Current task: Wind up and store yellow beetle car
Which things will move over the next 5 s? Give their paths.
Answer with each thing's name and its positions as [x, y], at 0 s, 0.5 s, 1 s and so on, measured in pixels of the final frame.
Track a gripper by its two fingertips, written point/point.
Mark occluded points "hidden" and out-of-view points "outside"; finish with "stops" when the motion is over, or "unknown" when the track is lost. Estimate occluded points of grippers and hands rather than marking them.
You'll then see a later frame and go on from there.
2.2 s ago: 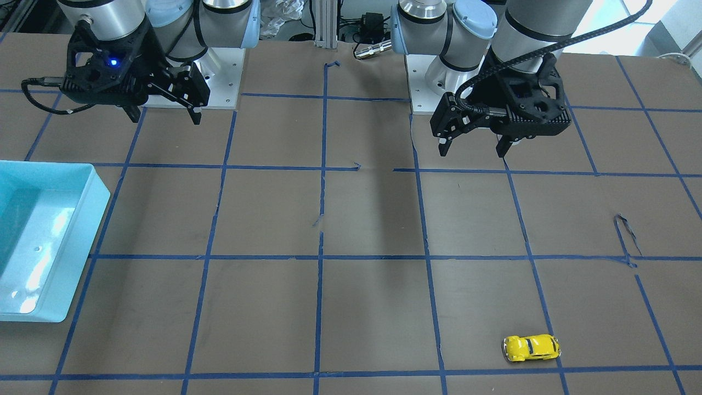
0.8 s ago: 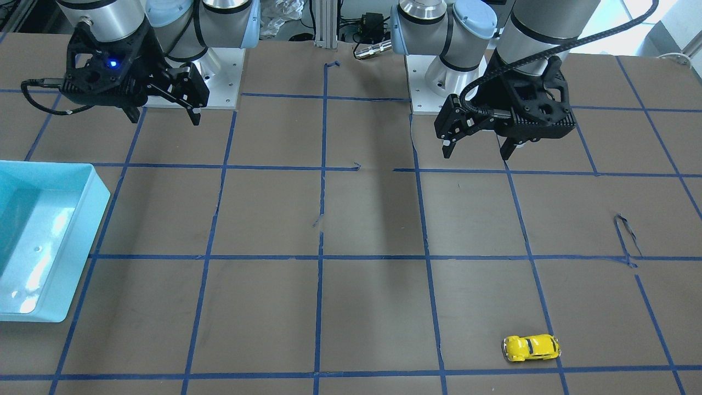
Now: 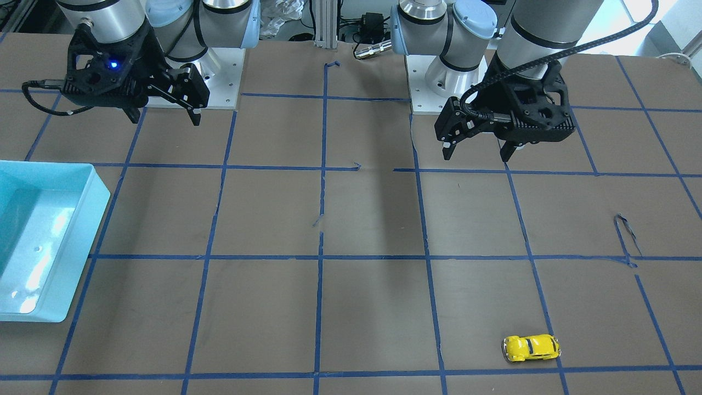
robot's left gripper: [499, 158]/[447, 156] [500, 158]/[448, 156] [500, 158]/[447, 156] [500, 170]/[447, 160] [501, 198]/[454, 171] [522, 254]/[486, 216] [548, 328]/[517, 282] [565, 381]/[543, 329] [547, 379]/[536, 330] [549, 365]/[540, 319] [545, 374]/[535, 328]

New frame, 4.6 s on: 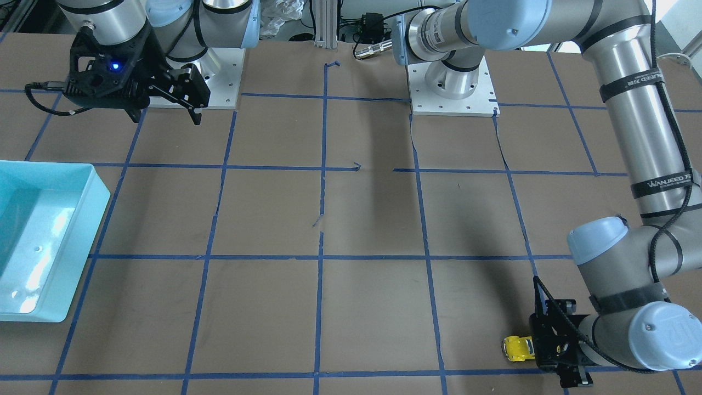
yellow beetle toy car: [531, 348] [531, 348] [531, 348] [531, 348] [532, 348] [532, 348] [534, 348] [543, 347] [551, 346] [559, 346] [565, 345]
robot's left gripper: [550, 367]/[541, 321] [543, 375]/[532, 328] [537, 371]/[527, 328] [533, 362]/[526, 334] [531, 357]/[526, 336] [531, 358]/[526, 336] [532, 357]/[527, 336] [538, 356]/[533, 335] [549, 356]/[544, 335] [557, 355]/[552, 334] [564, 355]/[559, 334]

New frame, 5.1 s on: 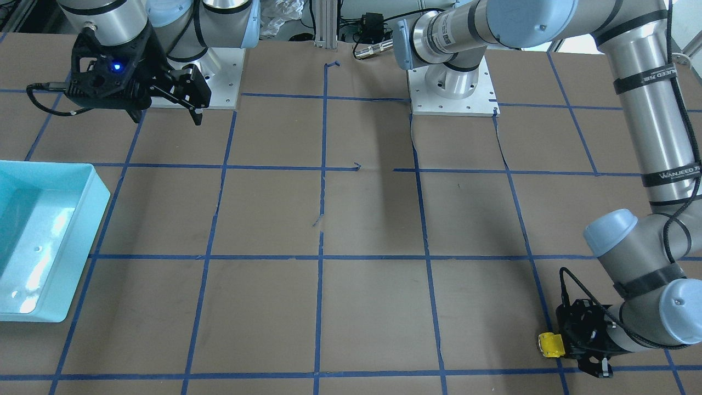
yellow beetle toy car: [567, 345] [573, 344] [578, 343] [572, 343] [563, 343] [472, 348] [362, 353] [280, 357] [230, 360] [210, 361] [206, 361]
robot's left gripper: [565, 355]/[560, 334] [572, 353]/[567, 332] [577, 352]/[572, 332] [578, 352]/[572, 331] [583, 358]/[572, 321] [586, 362]/[574, 317] [586, 359]/[572, 315] [579, 324]/[552, 281] [546, 261]/[504, 231] [510, 203]/[460, 188] [503, 156]/[451, 148]
robot's right gripper: [197, 121]/[142, 119] [197, 121]/[142, 119] [198, 121]/[143, 119] [198, 121]/[143, 119] [198, 121]/[143, 120] [198, 121]/[144, 120] [199, 121]/[144, 119] [199, 122]/[144, 120] [196, 125]/[141, 123] [195, 127]/[138, 129] [205, 177]/[148, 193]

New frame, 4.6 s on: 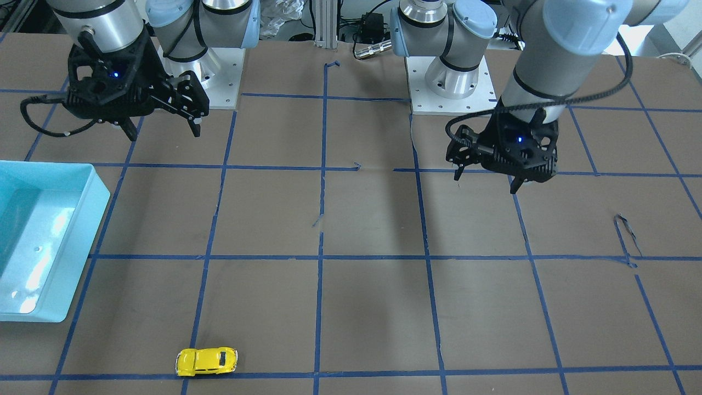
yellow beetle toy car: [206, 361] [206, 361] [206, 361] [206, 361] [206, 361] [206, 361] [206, 361] [203, 355] [200, 348] [173, 324] [109, 276]
robot's left gripper: [508, 191]/[458, 179] [498, 151]/[447, 143] [489, 139]/[436, 130] [489, 137]/[437, 128] [492, 137]/[440, 128] stops
robot's right gripper: [196, 133]/[138, 137] [207, 187]/[152, 205] [215, 238]/[170, 269] [213, 286]/[180, 330] [211, 318]/[190, 366] [215, 331]/[198, 378] [218, 333]/[202, 380] [220, 335]/[205, 377] [215, 343]/[206, 367] [190, 312]/[179, 337] [106, 256]/[91, 281]

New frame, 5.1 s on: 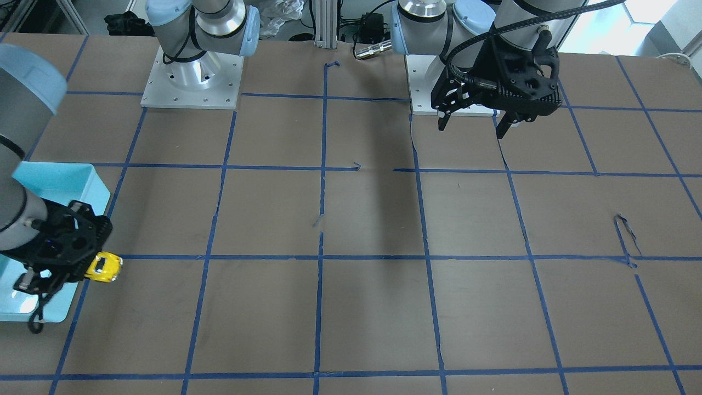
yellow beetle toy car: [91, 266] [69, 256] [47, 246] [26, 236] [28, 239] [33, 243] stops
robot's right gripper: [78, 240]/[63, 265] [12, 208]/outside [9, 218]/outside [27, 227]/[17, 247] [32, 229]/[23, 249] [27, 217]/[7, 258] outside [35, 179]/outside [116, 154]/[59, 159] [196, 125]/[141, 129] [208, 101]/[153, 106]

